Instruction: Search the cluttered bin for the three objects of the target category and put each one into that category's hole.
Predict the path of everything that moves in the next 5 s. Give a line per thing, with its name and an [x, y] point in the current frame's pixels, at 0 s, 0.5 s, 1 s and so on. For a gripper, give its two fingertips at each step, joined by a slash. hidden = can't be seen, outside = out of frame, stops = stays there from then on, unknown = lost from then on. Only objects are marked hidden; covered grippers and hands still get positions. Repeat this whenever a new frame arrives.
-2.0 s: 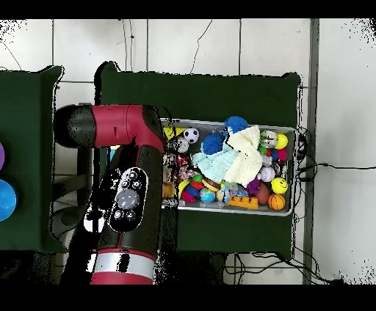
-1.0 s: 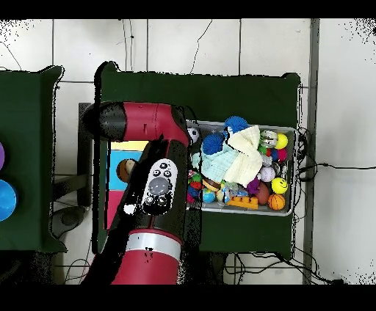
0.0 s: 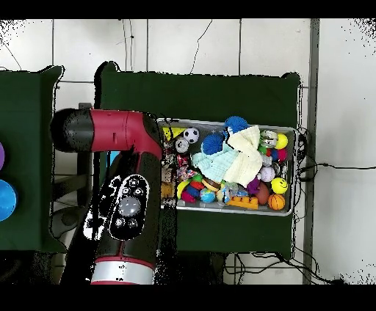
gripper: [122, 127]/[122, 127] [124, 131]/[124, 131] [126, 131]/[126, 131] [132, 127]/[132, 127] [139, 126]/[139, 126] stops

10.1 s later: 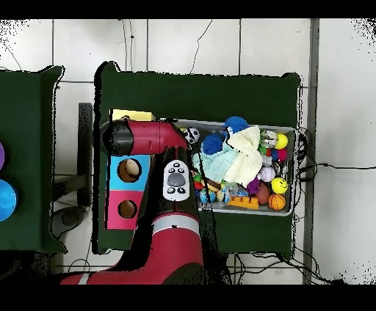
gripper: [134, 124]/[140, 129] [134, 124]/[140, 129] [132, 125]/[138, 130] [130, 125]/[138, 132] [133, 127]/[136, 130] [135, 126]/[135, 126] [134, 122]/[134, 122] [142, 113]/[142, 113] [163, 107]/[163, 107] [173, 115]/[173, 115] [183, 126]/[183, 126]

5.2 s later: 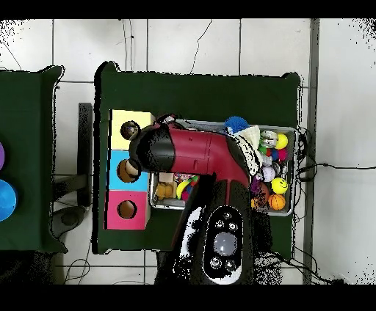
gripper: [185, 126]/[185, 126] [193, 130]/[193, 130] [197, 134]/[197, 134] [202, 145]/[202, 145] [204, 156]/[204, 156] [196, 167]/[196, 167] [181, 167]/[181, 167] [170, 163]/[177, 172] [172, 165]/[179, 174] [182, 165]/[189, 174] [185, 163]/[192, 172]

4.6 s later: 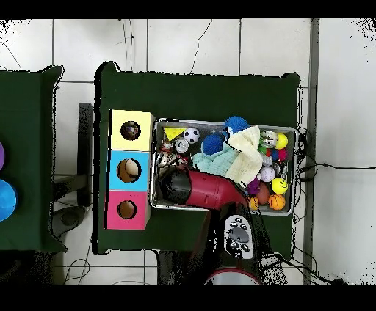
gripper: [186, 163]/[193, 172] [180, 163]/[187, 172] [182, 162]/[188, 172] [190, 162]/[196, 171] [194, 161]/[199, 170] [185, 162]/[191, 171] [182, 164]/[188, 173] [194, 172]/[199, 181] [200, 177]/[205, 186] [189, 176]/[195, 185] [183, 177]/[188, 187]

